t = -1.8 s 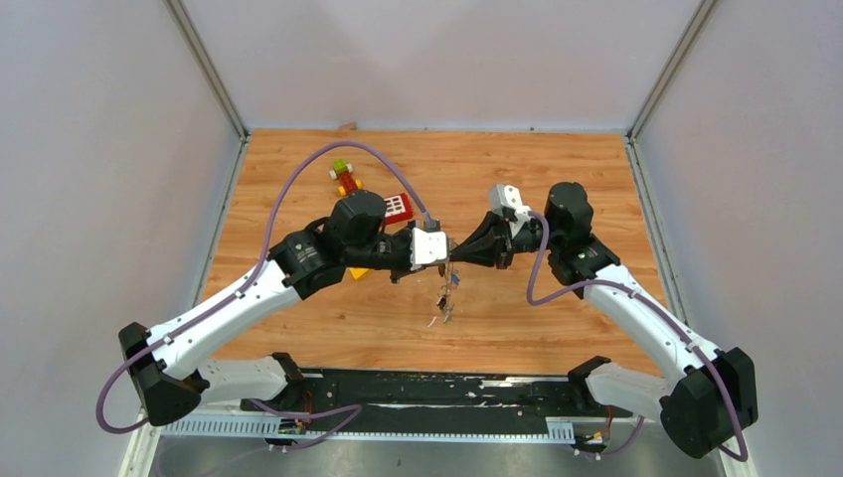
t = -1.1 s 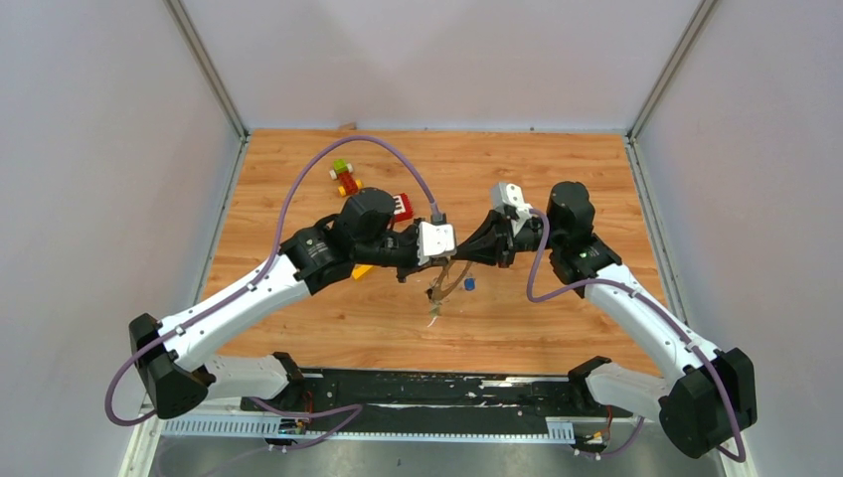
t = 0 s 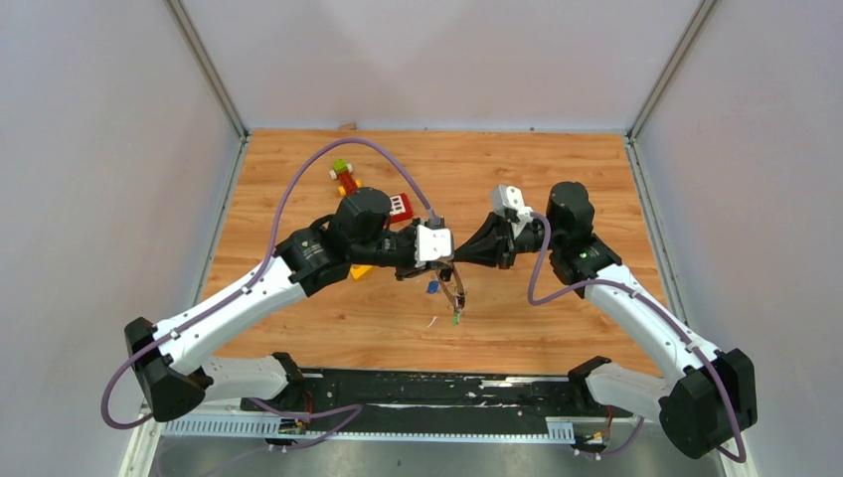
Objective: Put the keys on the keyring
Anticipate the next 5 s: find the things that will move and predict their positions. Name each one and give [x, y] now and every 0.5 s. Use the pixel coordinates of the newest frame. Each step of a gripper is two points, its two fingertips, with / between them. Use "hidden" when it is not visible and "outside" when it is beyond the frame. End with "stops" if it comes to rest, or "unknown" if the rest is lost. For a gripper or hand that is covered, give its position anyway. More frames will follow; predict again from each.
robot's left gripper: [448, 253]/[448, 265] [450, 261]/[450, 261] [446, 257]/[446, 257] [440, 264]/[440, 264] [442, 265]/[442, 265] [443, 267]/[443, 267] [436, 255]/[439, 275] [436, 255]/[436, 281] [450, 260]/[449, 282] [450, 274]/[450, 279] [446, 272]/[446, 272]

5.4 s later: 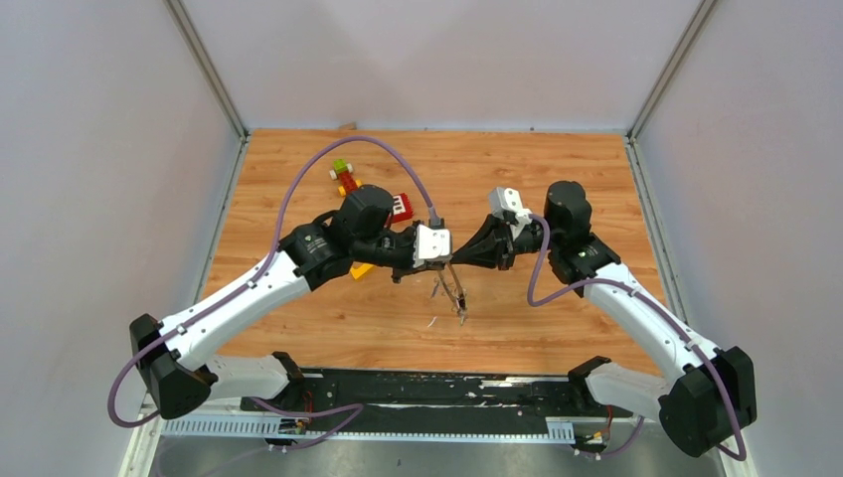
large metal keyring with tagged keys: [450, 283] [450, 282] [448, 281] [447, 274] [462, 259] [503, 239] [475, 263] [454, 272] stops
robot's left gripper: [443, 266]/[443, 266] [438, 269]/[438, 269] [442, 260]/[442, 260] [438, 246]/[438, 246] [458, 236]/[458, 236] [495, 217]/[495, 217] [438, 254]/[438, 254] [411, 274]/[411, 274] [404, 279]/[404, 281] [390, 269]/[398, 298] [348, 214]/[373, 241]
robot's right gripper: [449, 259]/[449, 258] [449, 261]/[449, 259] [449, 260]/[449, 259] [452, 262]/[451, 244] [494, 234]/[501, 204] [530, 213]/[549, 192] [531, 214]/[549, 196] [530, 217]/[548, 198] [529, 218]/[546, 200] [528, 219]/[552, 196] [538, 215]/[571, 192]

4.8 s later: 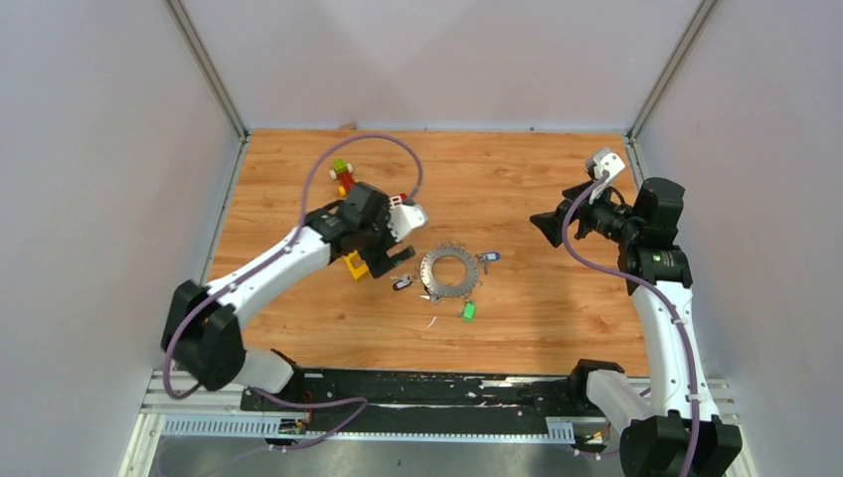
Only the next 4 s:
robot's left gripper: [375, 235]/[391, 266] [317, 204]/[350, 224] [263, 197]/[302, 200] [270, 203]/[309, 209] [274, 204]/[312, 211] [278, 204]/[315, 213] stops
robot's right gripper: [532, 216]/[562, 192] [544, 215]/[580, 195] [548, 204]/[585, 185] [545, 208]/[583, 190] [552, 201]/[592, 187] stops

